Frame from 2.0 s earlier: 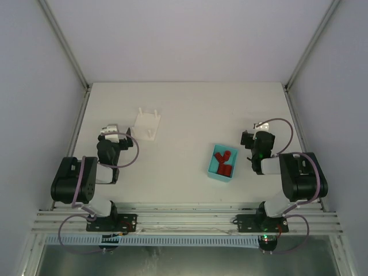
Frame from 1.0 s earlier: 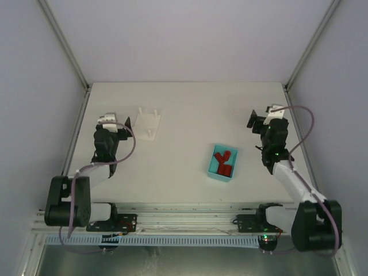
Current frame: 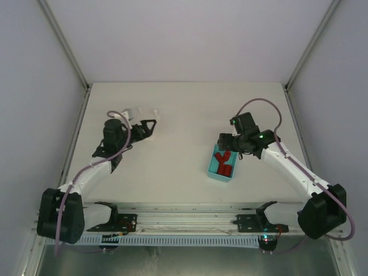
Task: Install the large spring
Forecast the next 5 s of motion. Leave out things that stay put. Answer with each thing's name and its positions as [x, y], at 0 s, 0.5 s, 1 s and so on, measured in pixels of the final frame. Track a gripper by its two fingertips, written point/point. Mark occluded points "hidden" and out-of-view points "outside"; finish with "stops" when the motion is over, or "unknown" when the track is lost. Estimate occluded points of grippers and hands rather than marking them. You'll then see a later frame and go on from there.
small red spring: [227, 155] [227, 155] hidden hidden hidden [216, 139] [203, 141] [193, 142] stops
robot's left gripper: [142, 126]/[155, 121] [156, 139]/[171, 139] [155, 141]/[171, 142] [153, 138]/[170, 139] [153, 137]/[168, 138] [164, 139]/[173, 144] [186, 139]/[193, 150] [190, 141]/[195, 150] [187, 135]/[196, 146] [192, 141]/[195, 146] [193, 140]/[196, 145]
robot's right gripper: [219, 142]/[236, 144] [225, 151]/[234, 151] [222, 152]/[231, 153] [222, 153]/[231, 154] [224, 153]/[230, 154] [215, 135]/[222, 135] [200, 135]/[205, 133] [191, 140]/[196, 138] stops

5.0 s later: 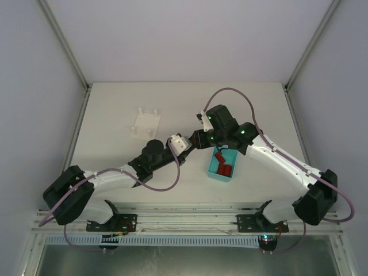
small red spring: [193, 141] [192, 140] [191, 140] [189, 139] [187, 140] [187, 138] [187, 139] [185, 131] [143, 104] [137, 101] [135, 98]
robot's left gripper: [193, 140]/[196, 145] [194, 141]/[197, 146] [195, 138]/[199, 143] [188, 138]/[192, 143] [187, 138]/[191, 143] [189, 138]/[193, 143] [191, 140]/[194, 144] [186, 132]/[190, 135] [141, 105]/[147, 105] [134, 103]/[139, 102] [135, 99]/[140, 98]
robot's right gripper: [189, 141]/[196, 139] [189, 142]/[195, 140] [190, 139]/[199, 136] [188, 137]/[200, 134] [185, 137]/[189, 137] [184, 139]/[190, 137] [186, 141]/[192, 137] [199, 130]/[220, 122] [223, 135]/[246, 131] [222, 134]/[245, 132] [225, 132]/[248, 130]

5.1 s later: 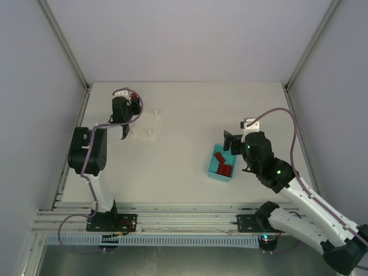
small red spring: [134, 98] [137, 101] hidden hidden hidden [143, 114] stops
robot's left gripper: [134, 100]/[139, 99] [136, 105]/[141, 104] [136, 107]/[141, 105] [136, 110]/[145, 107] [132, 103]/[150, 99] [147, 121]/[165, 120] [151, 136]/[168, 137] [148, 132]/[166, 135] [146, 132]/[164, 134] [138, 134]/[157, 133] [136, 136]/[153, 134]
robot's right gripper: [225, 132]/[248, 130] [227, 131]/[250, 130] [228, 130]/[252, 129] [228, 131]/[252, 130] [221, 135]/[243, 133] [216, 146]/[225, 144] [218, 158]/[224, 157] [220, 160]/[226, 159] [218, 159]/[224, 158] [217, 161]/[224, 159] [219, 153]/[225, 152]

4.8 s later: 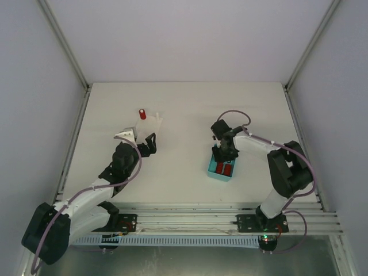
medium red spring: hidden [218, 144] [204, 145] [199, 144] [197, 144] [194, 141] [171, 121] hidden hidden hidden hidden
robot's left gripper: [136, 136]/[154, 134] [142, 135]/[156, 135] [172, 134]/[180, 136] [191, 140]/[199, 144] [196, 143]/[200, 145] [193, 142]/[198, 144] [167, 119]/[172, 120] [154, 113]/[160, 113] [152, 110]/[158, 109] [154, 110]/[160, 110] [154, 113]/[160, 113]
robot's right gripper: [218, 159]/[224, 158] [218, 147]/[224, 145] [199, 151]/[204, 146] [194, 148]/[199, 143] [194, 149]/[199, 144] [192, 152]/[203, 142] [206, 144]/[228, 135] [216, 145]/[238, 139] stops

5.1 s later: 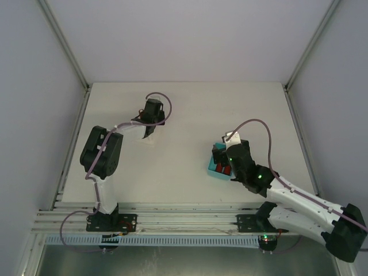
large red spring: [220, 167] [220, 167] [220, 167] [220, 167] [220, 167] [219, 167] [219, 167] hidden hidden [217, 150] [205, 150]
robot's left gripper: [154, 113]/[160, 113] [152, 111]/[161, 111] [148, 112]/[164, 111] [155, 129]/[174, 130] [142, 131]/[162, 130] [139, 125]/[160, 123] [140, 125]/[161, 124] [140, 126]/[161, 125] [143, 127]/[163, 127] [165, 136]/[178, 139] [186, 145]/[196, 151]
robot's right gripper: [214, 146]/[236, 140] [215, 146]/[237, 141] [219, 145]/[241, 147] [225, 158]/[236, 160] [219, 161]/[227, 164] [217, 162]/[224, 165] [216, 168]/[223, 170] [215, 167]/[222, 168] [218, 158]/[225, 159] [212, 153]/[218, 151] [200, 154]/[205, 149]

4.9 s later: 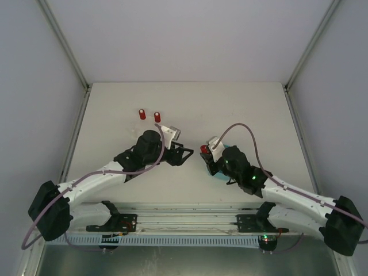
large red spring: [205, 150] [204, 151] [202, 152] [198, 151] hidden hidden hidden hidden hidden hidden hidden
robot's left gripper: [183, 146]/[193, 152] [195, 146]/[203, 151] [201, 147]/[207, 151] [199, 147]/[203, 150] [173, 128]/[179, 129] [133, 126]/[139, 125] [127, 128]/[133, 126] [127, 129]/[132, 127] [129, 122]/[135, 120] [129, 125]/[135, 123] [129, 127]/[134, 125]
robot's right gripper: [201, 154]/[206, 150] [198, 154]/[204, 150] [197, 154]/[203, 149] [195, 155]/[203, 148] [199, 142]/[219, 132] [210, 149]/[232, 141] [209, 150]/[230, 142] stops

